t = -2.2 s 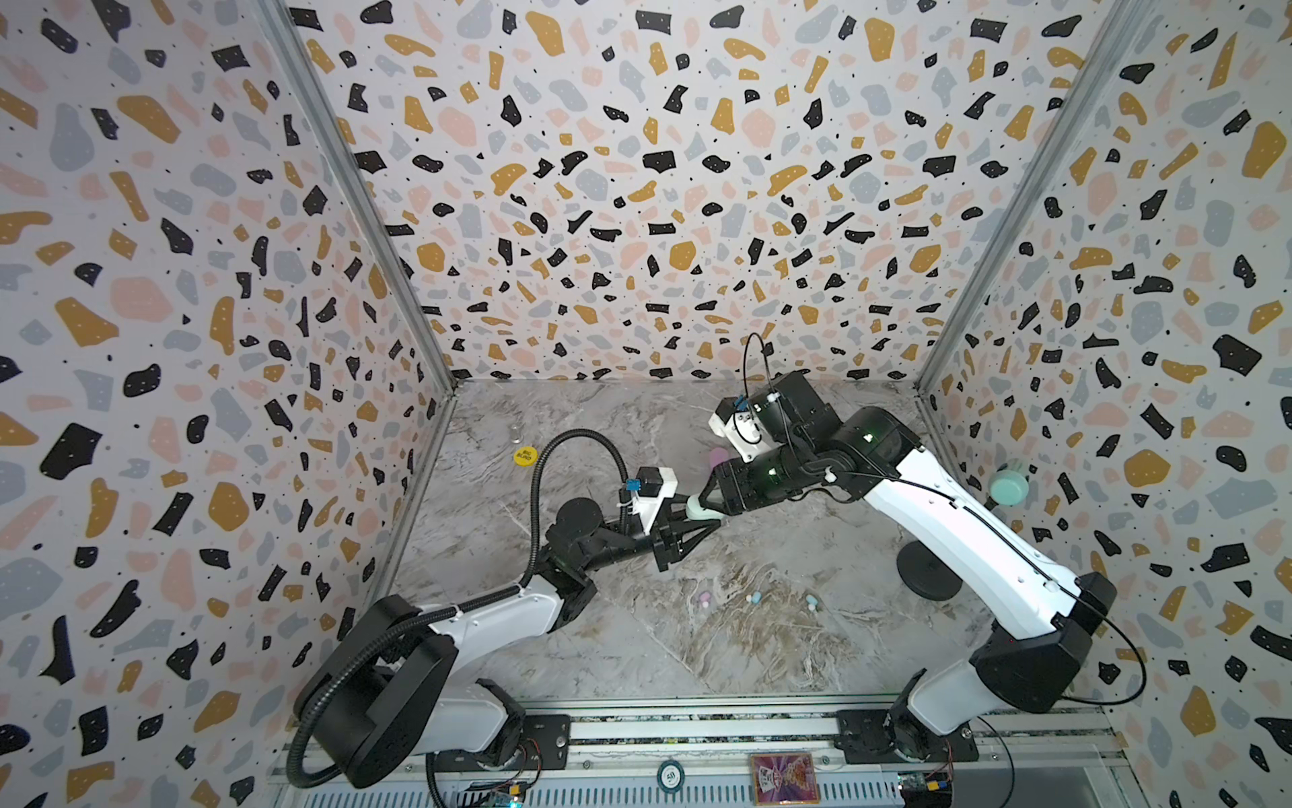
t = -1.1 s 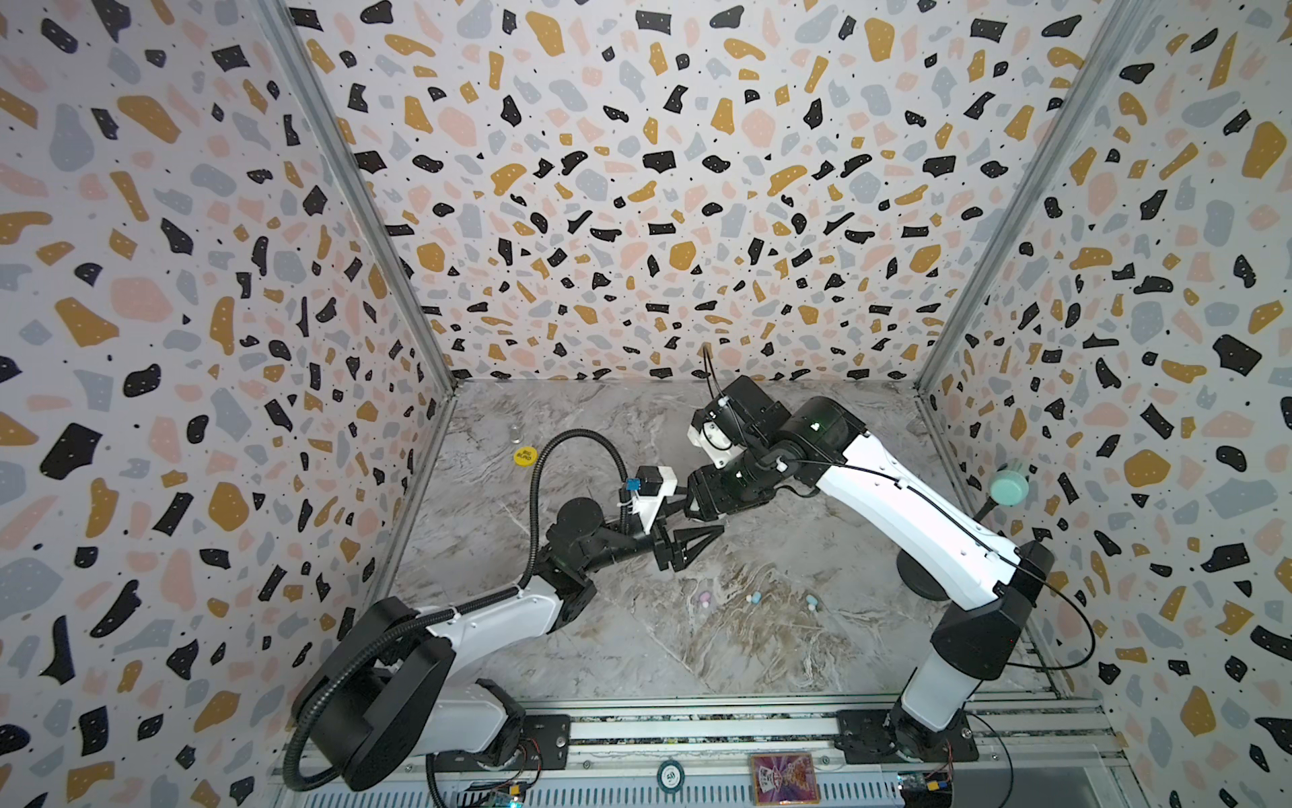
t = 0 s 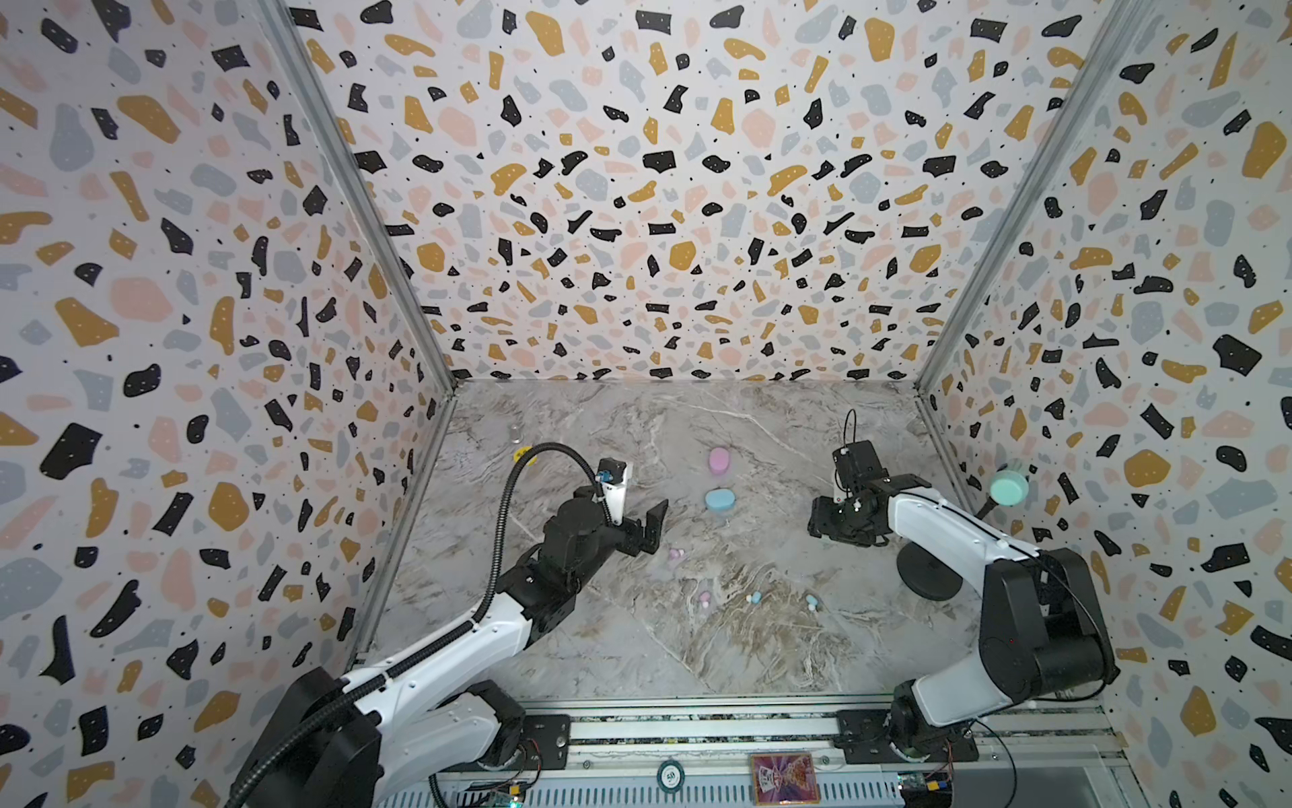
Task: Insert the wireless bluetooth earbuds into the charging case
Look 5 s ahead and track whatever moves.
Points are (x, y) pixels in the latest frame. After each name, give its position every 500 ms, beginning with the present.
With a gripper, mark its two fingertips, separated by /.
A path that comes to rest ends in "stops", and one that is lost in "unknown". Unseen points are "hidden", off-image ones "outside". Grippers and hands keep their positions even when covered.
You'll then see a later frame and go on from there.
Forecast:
light blue charging case: (721, 499) (721, 499) (721, 499) (721, 499) (721, 499) (721, 499) (721, 499) (721, 499) (721, 499) (736, 491) (748, 498)
robot's left gripper: (615, 485)/(665, 504) (611, 486)/(662, 502) (614, 490)/(664, 505) (618, 496)/(668, 511) (620, 507)/(668, 520) (620, 506)/(667, 519) (619, 506)/(666, 519) (619, 507)/(666, 519) (625, 508)/(671, 522) (644, 505)/(687, 527) (703, 498)/(736, 537)
robot's right gripper: (810, 528)/(839, 534) (823, 540)/(852, 547) (819, 540)/(861, 551) (769, 505)/(811, 507) (709, 506)/(747, 500) (705, 502)/(739, 495) (703, 501)/(732, 494) (703, 499)/(729, 493) (703, 500)/(730, 493) (719, 492)/(747, 487) (733, 495)/(763, 492)

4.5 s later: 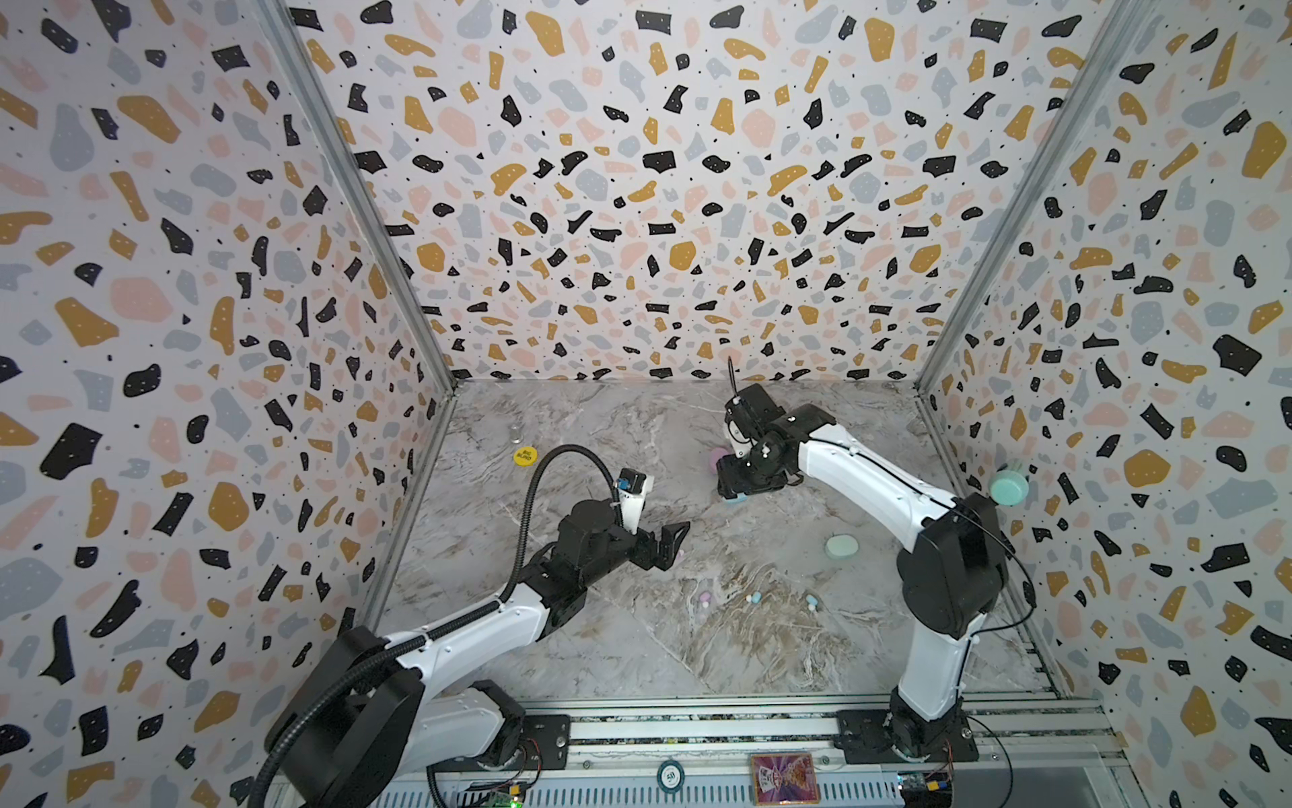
robot's left gripper: (647, 505)/(689, 527) (706, 497)/(737, 538) (726, 497)/(751, 542) (735, 496)/(754, 531) (737, 501)/(752, 529) stops

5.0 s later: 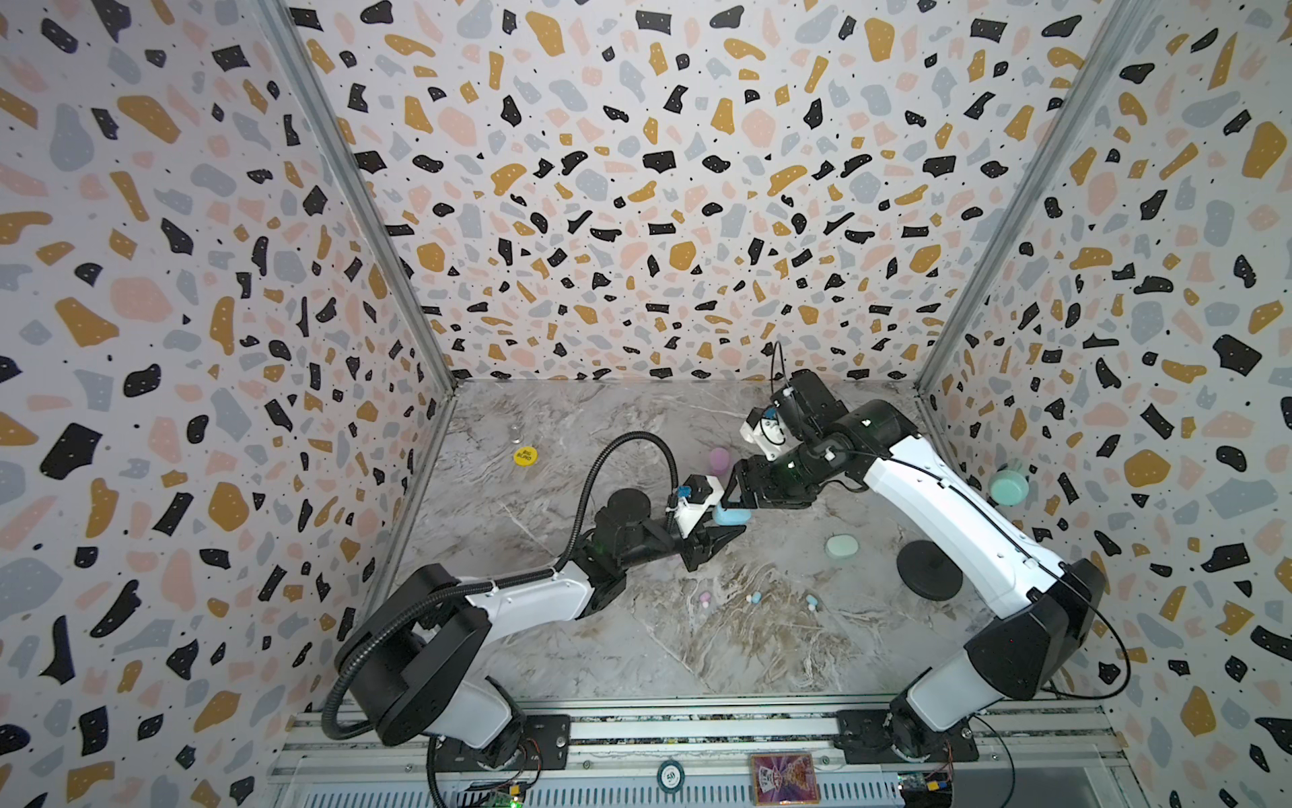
light blue charging case: (733, 515) (728, 525) (732, 535) (731, 535) (727, 532) (728, 526) (721, 524) (709, 517) stops
robot's left gripper: (733, 510)/(744, 530) (731, 525)/(740, 546) (740, 535)/(746, 558) (738, 536)/(744, 559) (734, 533)/(741, 554) (737, 534)/(743, 556) (728, 534)/(735, 554) (715, 524)/(724, 543) stops
robot's right gripper: (724, 502)/(759, 503) (748, 519)/(778, 500) (735, 551)/(757, 515) (735, 547)/(758, 512) (739, 529)/(766, 496) (744, 509)/(775, 479) (750, 509)/(790, 482) (771, 579)/(819, 577) (786, 600)/(826, 610) (785, 593)/(822, 605) (777, 591)/(810, 604)

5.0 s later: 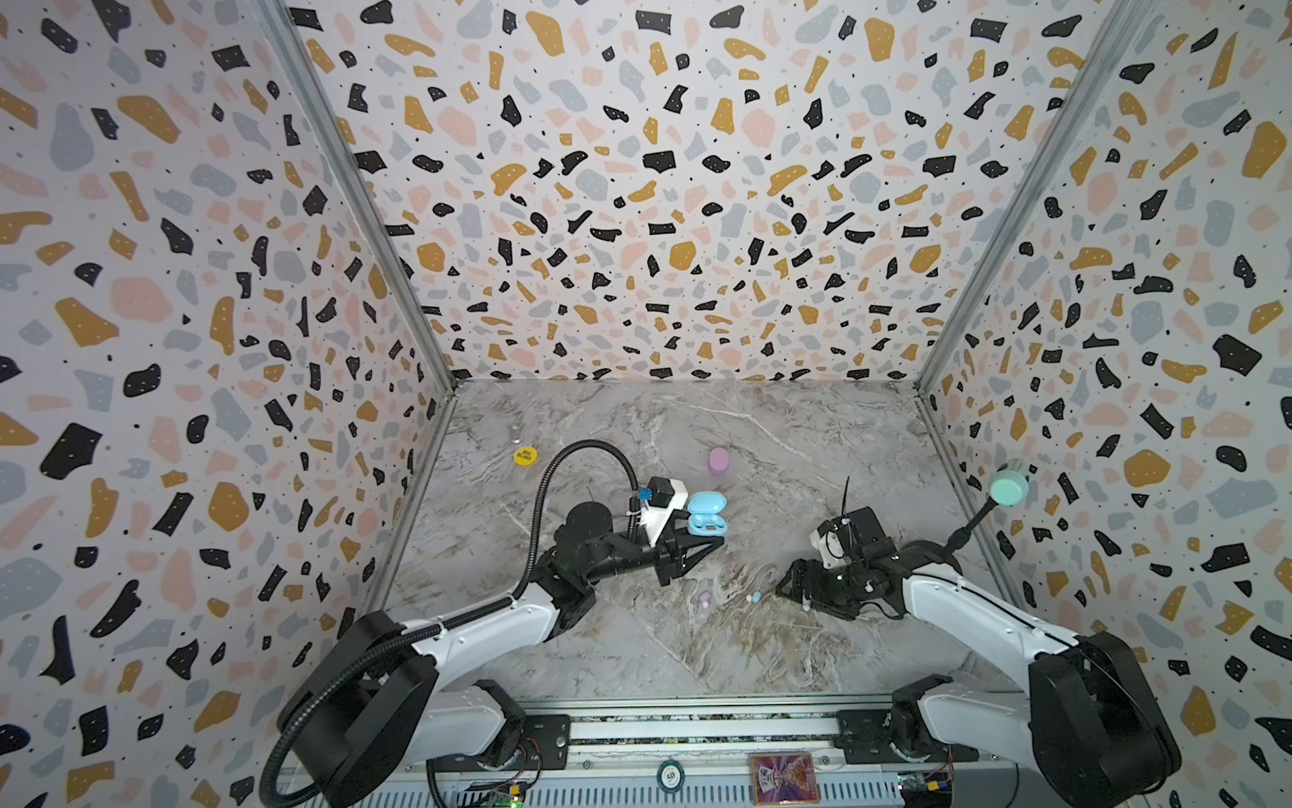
light blue charging case: (707, 513) (707, 513) (707, 513) (707, 513) (707, 513) (707, 513) (707, 511) (714, 510) (726, 512) (733, 521) (737, 527)
light blue earbud: hidden (795, 602) (797, 602) (795, 602) hidden hidden hidden hidden (754, 535) stops
robot's left gripper: (712, 521)/(722, 540) (712, 519)/(721, 538) (712, 519)/(721, 539) (712, 520)/(721, 539) (712, 520)/(721, 539) (711, 520)/(721, 539) (711, 519)/(721, 538) (720, 518)/(728, 535) (734, 521)/(740, 541) (743, 530)/(747, 551) (746, 537)/(750, 559)
robot's right gripper: (777, 591)/(810, 604) (772, 580)/(803, 590) (781, 587)/(804, 591) (783, 597)/(800, 598) (786, 602)/(799, 602) (788, 602)/(798, 601) (785, 589)/(793, 588) (772, 527)/(778, 526) (753, 533)/(756, 532) (748, 531)/(751, 528) (741, 533)/(744, 531)

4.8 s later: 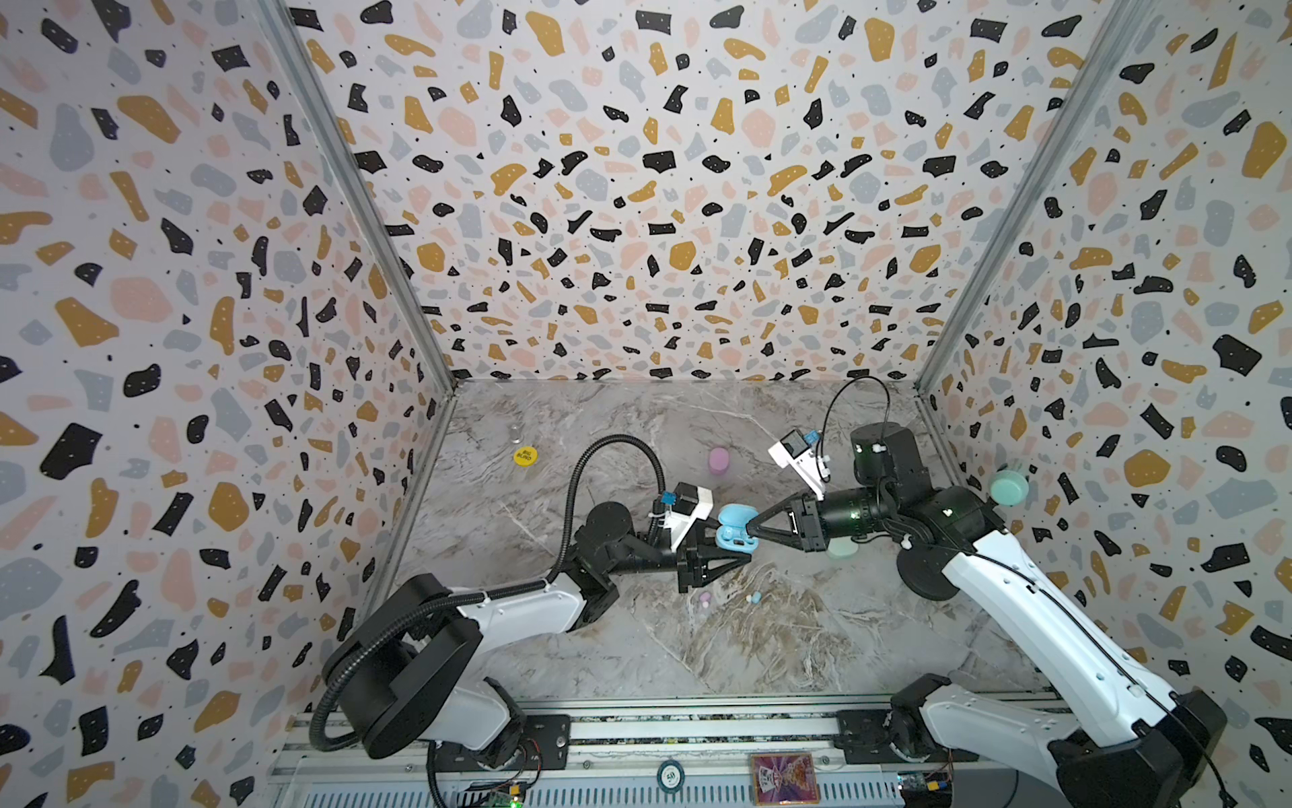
light blue charging case: (737, 527) (737, 527) (737, 527) (734, 525) (716, 519) (690, 519) (674, 526) stops
light blue earbud: (747, 529) (743, 535) (739, 538) (735, 538) (722, 532) (701, 529) (686, 536) stops
robot's left gripper: (746, 536)/(750, 558) (746, 538)/(750, 560) (745, 538)/(749, 560) (744, 536)/(749, 558) (722, 527)/(730, 547) (697, 526)/(707, 546) (682, 530)/(693, 549) stops
robot's right gripper: (746, 529)/(749, 527) (740, 534)/(743, 531) (739, 536)/(746, 531) (739, 533)/(751, 525) (752, 554)/(769, 541) (744, 600)/(772, 598) (736, 596)/(765, 605) (731, 592)/(759, 603) (724, 582)/(751, 594) (730, 581)/(759, 594) (721, 574)/(749, 586)

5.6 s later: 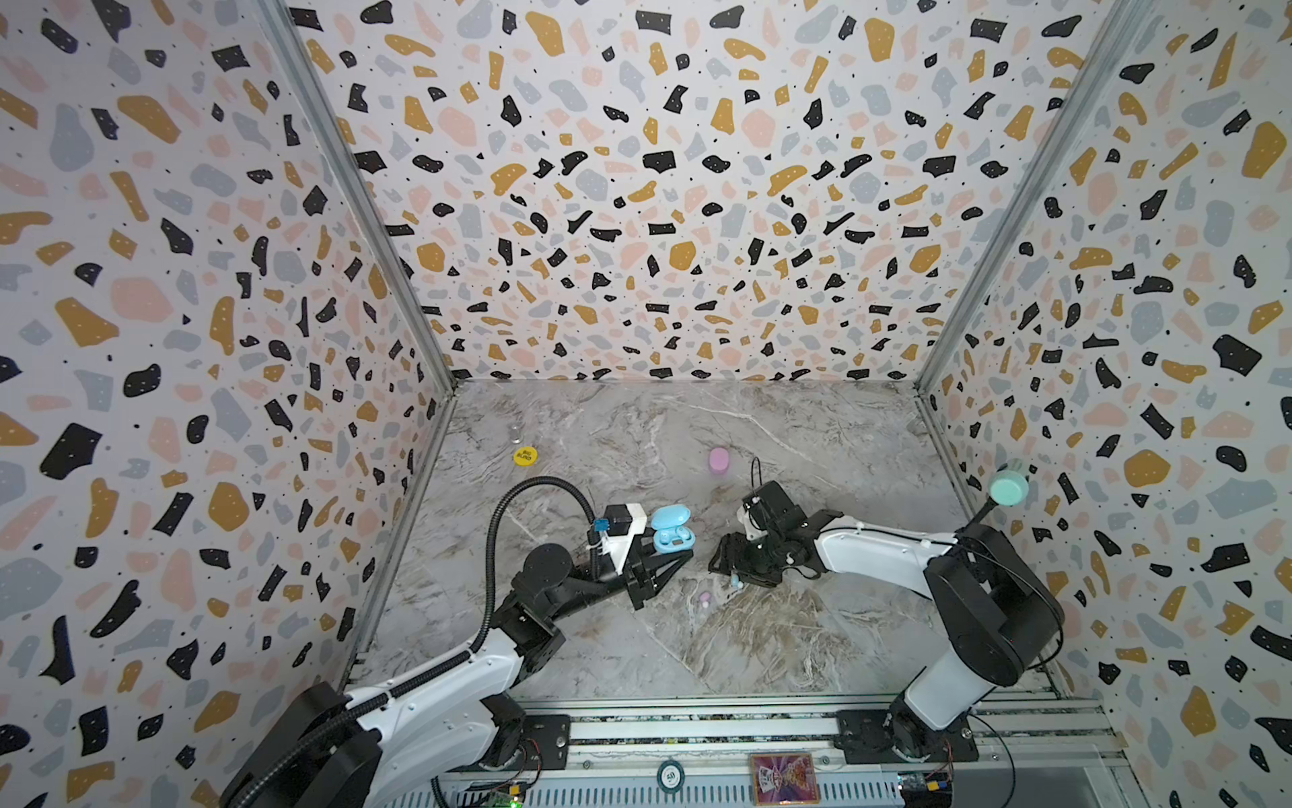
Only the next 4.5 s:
light blue charging case: (672, 527) (672, 527) (672, 527) (672, 527) (673, 527) (681, 520) (689, 512) stops
light blue earbud: (735, 584) (736, 582) (734, 582) (733, 582) (733, 582) hidden (709, 499) (696, 503) (685, 509) (680, 513)
robot's left gripper: (679, 531)/(690, 551) (678, 530)/(689, 550) (678, 530)/(689, 550) (678, 531)/(689, 550) (678, 533)/(689, 552) (685, 529)/(696, 547) (697, 517)/(708, 536) stops
robot's right gripper: (710, 567)/(738, 577) (723, 569)/(743, 569) (727, 578)/(741, 576) (725, 581)/(736, 578) (729, 579)/(736, 578) (736, 545)/(742, 545) (722, 503)/(727, 503) (694, 500)/(697, 500) (679, 507)/(683, 507) (677, 509)/(681, 509)

